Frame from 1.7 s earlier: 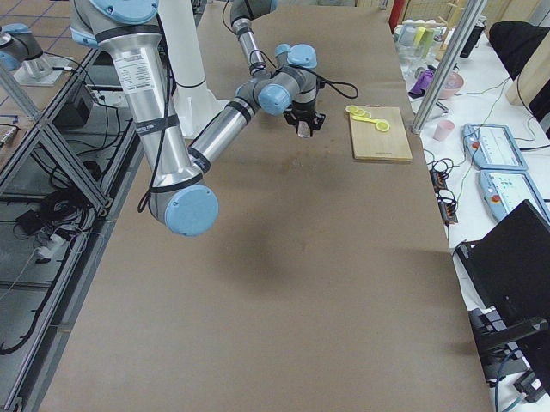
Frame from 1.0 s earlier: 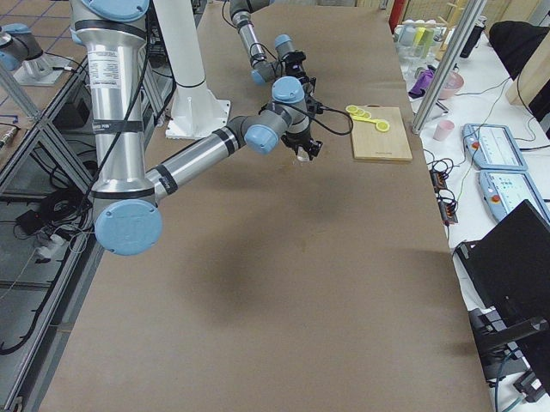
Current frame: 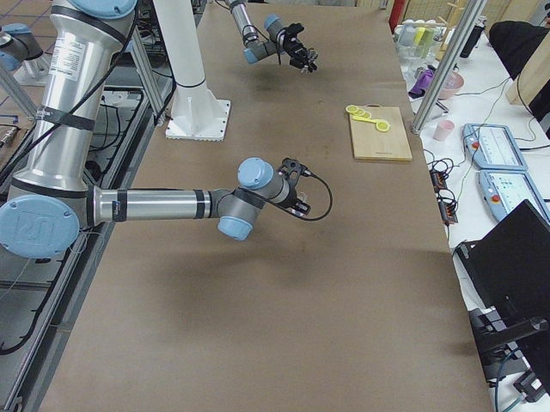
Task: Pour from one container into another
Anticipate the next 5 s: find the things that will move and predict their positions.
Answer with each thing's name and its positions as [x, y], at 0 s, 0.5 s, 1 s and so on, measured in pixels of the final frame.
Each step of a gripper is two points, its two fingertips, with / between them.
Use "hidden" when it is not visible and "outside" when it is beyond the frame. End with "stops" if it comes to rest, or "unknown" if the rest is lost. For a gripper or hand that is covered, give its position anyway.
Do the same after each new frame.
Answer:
small clear glass cup: [299, 199] [295, 222] [291, 244] [292, 252] [294, 261] [296, 266] [298, 267] [300, 267] [301, 269] stops
metal jigger: [308, 61] [308, 55] [309, 49] [310, 45] [310, 41] [311, 37] [312, 37] [313, 36] [317, 35] [321, 34] [323, 36]
robot's left gripper: [317, 70]/[313, 72] [318, 60]/[315, 62] [316, 54]/[314, 56] [315, 49]/[313, 52] [316, 46]/[315, 49] [318, 42]/[317, 45] [318, 40]/[318, 43] [319, 40]/[319, 43] [323, 37]/[324, 39] [326, 36]/[328, 39] [329, 37]/[331, 40]
robot's right gripper: [295, 205]/[306, 211] [292, 233]/[302, 240] [286, 253]/[295, 261] [283, 263]/[293, 273] [289, 267]/[298, 276] [292, 267]/[302, 277] [295, 267]/[304, 277] [298, 267]/[307, 277] [298, 267]/[308, 277] [295, 265]/[309, 279] [291, 263]/[309, 280]

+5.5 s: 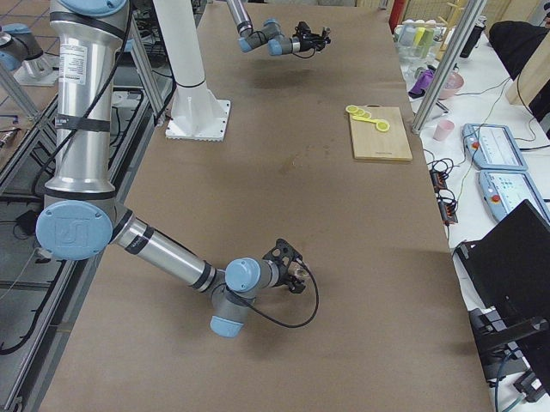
metal jigger: [324, 39] [323, 40] [322, 42] [322, 44] [322, 45] [321, 47] stops
robot's left gripper: [329, 40]/[331, 42] [328, 42]/[330, 44] [327, 43]/[329, 45] [327, 43]/[329, 45] [327, 43]/[329, 45] [327, 43]/[330, 46] [326, 42]/[330, 46] [324, 41]/[331, 48] [323, 39]/[331, 47] [322, 34]/[330, 43] [320, 27]/[327, 37]
robot's right gripper: [283, 264]/[302, 282] [276, 268]/[294, 287] [271, 267]/[287, 289] [265, 269]/[278, 294] [265, 270]/[274, 297] [259, 279]/[265, 307] [265, 276]/[269, 304] [271, 267]/[274, 295] [270, 264]/[275, 290] [267, 271]/[274, 298] [263, 262]/[270, 291]

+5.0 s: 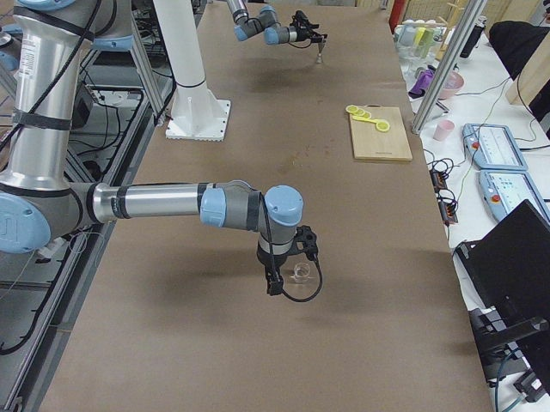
robot's left gripper: [320, 28]/[328, 37] [320, 22]/[326, 34] [320, 20]/[322, 36] [320, 40]/[314, 56] [333, 39]/[321, 52] [344, 19]/[331, 29] outside/[328, 2] outside outside stops
robot's right gripper: [264, 263]/[271, 292] [246, 271]/[254, 304] [255, 273]/[257, 308] [270, 271]/[265, 303] [277, 262]/[276, 292] [283, 255]/[284, 284] [289, 251]/[291, 280] [295, 244]/[299, 273] [297, 240]/[301, 269] [300, 238]/[305, 266] [302, 235]/[307, 263]

